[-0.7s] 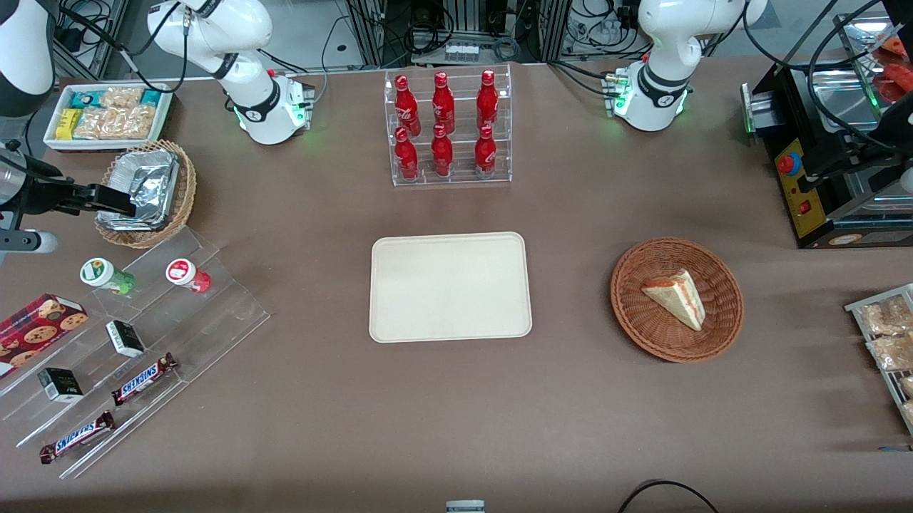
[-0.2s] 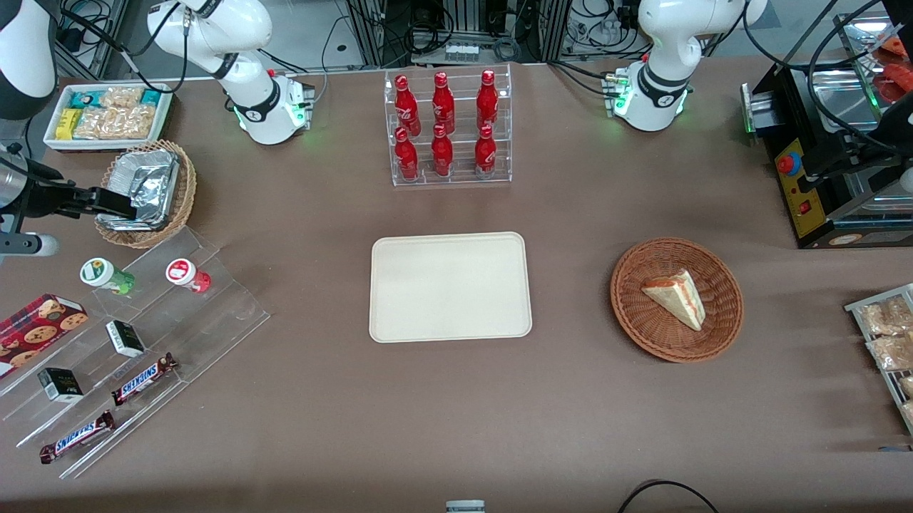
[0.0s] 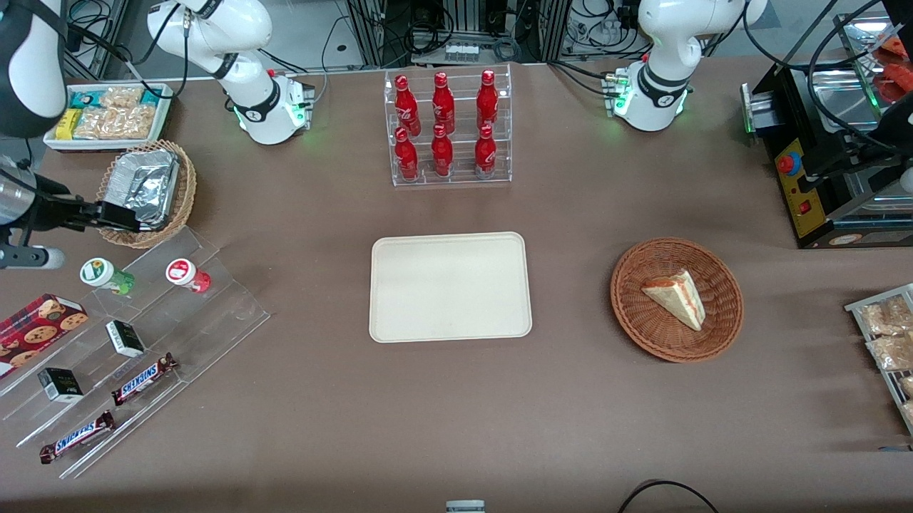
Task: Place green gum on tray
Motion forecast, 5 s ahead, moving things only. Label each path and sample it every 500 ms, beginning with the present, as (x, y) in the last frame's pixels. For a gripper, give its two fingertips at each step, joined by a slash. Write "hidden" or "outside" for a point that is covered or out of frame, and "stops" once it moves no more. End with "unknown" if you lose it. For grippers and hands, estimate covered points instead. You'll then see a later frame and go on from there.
green gum canister with white lid: (107, 276) (107, 276) (107, 276) (107, 276) (107, 276) (107, 276) (111, 277) (131, 278) (193, 277) (267, 270) hidden
gripper: (87, 226)/(137, 228) (77, 253)/(124, 239) (57, 276)/(98, 245) (65, 283)/(103, 251) (71, 291)/(109, 260) (90, 292)/(119, 268) (93, 288)/(115, 270) (117, 289)/(140, 271) (174, 290)/(198, 274) (255, 274)/(280, 264) (324, 269)/(350, 266)

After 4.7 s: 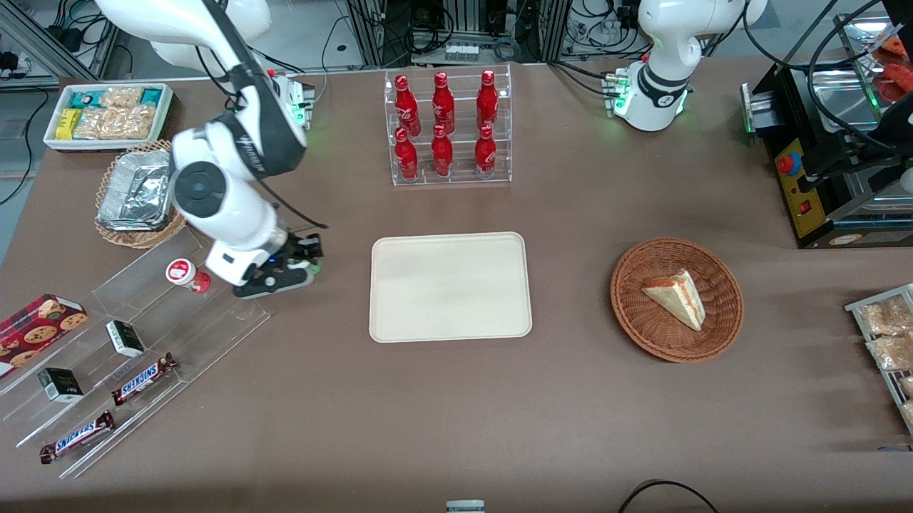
green gum canister with white lid: (301, 265) hidden hidden hidden hidden hidden hidden hidden (444, 279) stops
gripper: (289, 268)/(315, 262) (358, 271)/(383, 270) (411, 274)/(435, 277) (428, 278)/(451, 282) (432, 281)/(454, 285) (433, 283)/(455, 286) (426, 281)/(462, 287) (427, 283)/(464, 289) (415, 279)/(454, 282) (375, 275)/(418, 273) (332, 279)/(377, 270)

